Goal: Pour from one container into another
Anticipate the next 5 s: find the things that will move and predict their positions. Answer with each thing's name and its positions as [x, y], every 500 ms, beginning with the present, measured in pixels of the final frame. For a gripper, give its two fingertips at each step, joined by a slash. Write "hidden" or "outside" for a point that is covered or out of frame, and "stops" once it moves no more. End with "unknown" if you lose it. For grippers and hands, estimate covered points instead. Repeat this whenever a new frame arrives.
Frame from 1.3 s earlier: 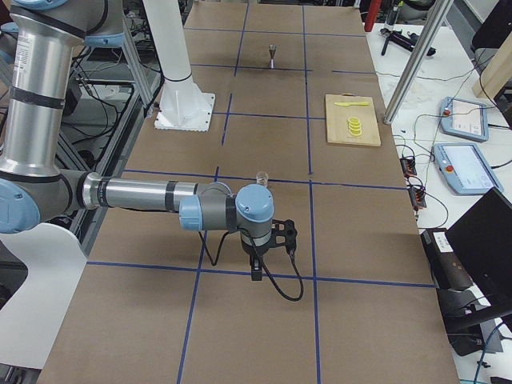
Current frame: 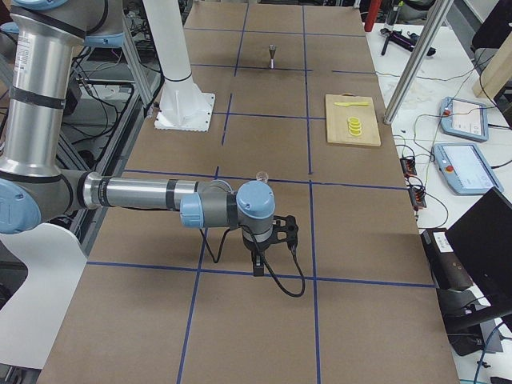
robot's left gripper: outside outside outside outside outside [300, 3]/[292, 7] [295, 15]/[288, 19] [289, 21]/[283, 26] [282, 29]/[277, 36] [276, 37]/[271, 45] [274, 44]/[270, 51]
robot's right gripper: [258, 242]/[259, 270] [271, 233]/[274, 260] [274, 224]/[278, 251] [279, 219]/[284, 246] [279, 218]/[285, 245] [278, 219]/[284, 246] stops

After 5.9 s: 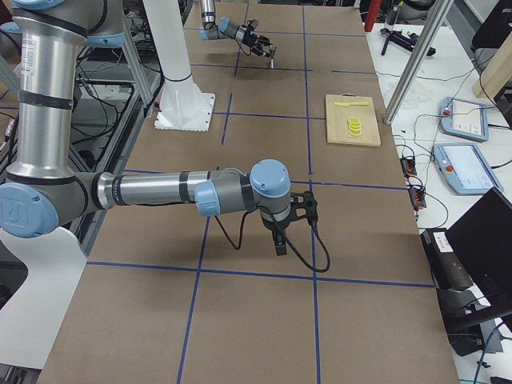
steel jigger: [272, 57] [272, 57] [272, 57] [272, 57] [272, 57] [272, 57] [272, 57] [272, 56] [274, 52] [276, 49] [277, 46]

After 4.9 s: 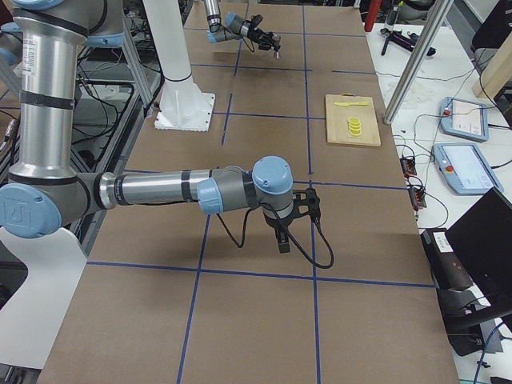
steel jigger: [277, 46] [279, 46] [281, 48] [284, 56] [281, 65] [277, 74] [275, 82] stops
robot's left gripper: [277, 52]/[276, 54] [282, 50]/[280, 52] [281, 53]/[278, 54] [287, 63]/[283, 63] [292, 71]/[288, 71] [282, 82]/[277, 83] [276, 89]/[272, 89] stops
robot's right gripper: [280, 219]/[285, 247] [280, 220]/[284, 247] [280, 220]/[285, 247] [280, 220]/[285, 247] [280, 220]/[284, 247] [280, 220]/[284, 247] [281, 219]/[286, 246] [285, 213]/[288, 240] [291, 184]/[291, 210] [286, 155]/[283, 178] [277, 154]/[274, 173]

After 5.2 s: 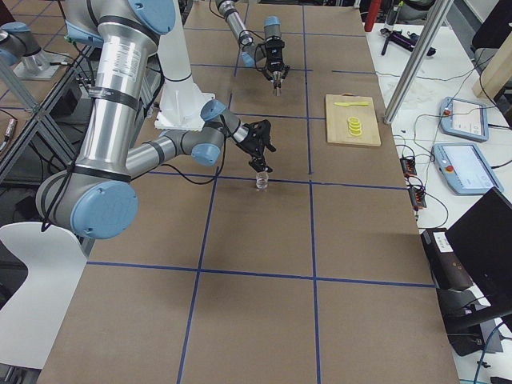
small clear glass cup: [262, 181] [262, 181] [262, 181] [262, 181] [262, 181] [262, 181] [262, 181] [262, 181] [264, 175] [268, 167] [274, 158]
robot's right gripper: [274, 152]/[271, 171] [269, 158]/[266, 176] [267, 162]/[264, 179] [266, 167]/[264, 183] [266, 170]/[264, 186] [266, 172]/[264, 188] [267, 176]/[265, 191] [268, 180]/[267, 188] [268, 178]/[267, 187] [271, 170]/[271, 178] [277, 157]/[278, 164]

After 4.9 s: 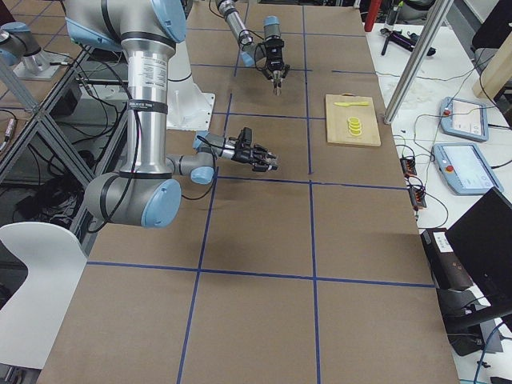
small clear glass cup: [271, 162] [282, 145] [292, 129] [303, 112] [302, 111] [298, 104] [293, 96] [289, 89] [290, 83] [291, 77] [292, 76]
robot's right gripper: [277, 161]/[277, 168] [283, 140]/[284, 147] [294, 125]/[296, 132] [306, 112]/[309, 118] [306, 111]/[308, 117] [300, 108]/[302, 114] [293, 101]/[296, 105] [292, 92]/[295, 94] [292, 84]/[295, 85] [292, 82]/[296, 82] [294, 81]/[298, 80]

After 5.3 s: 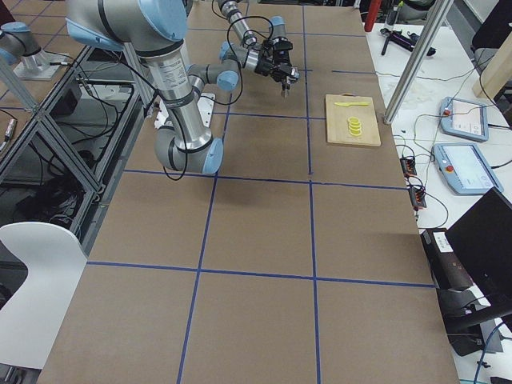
robot's right gripper: [295, 80]/[298, 78] [296, 78]/[300, 74] [297, 79]/[300, 74] [295, 78]/[298, 72] [293, 78]/[296, 71] [293, 77]/[296, 70] [293, 77]/[296, 70] [293, 77]/[296, 70] [293, 77]/[297, 69] [294, 75]/[297, 68] [295, 70]/[298, 64]

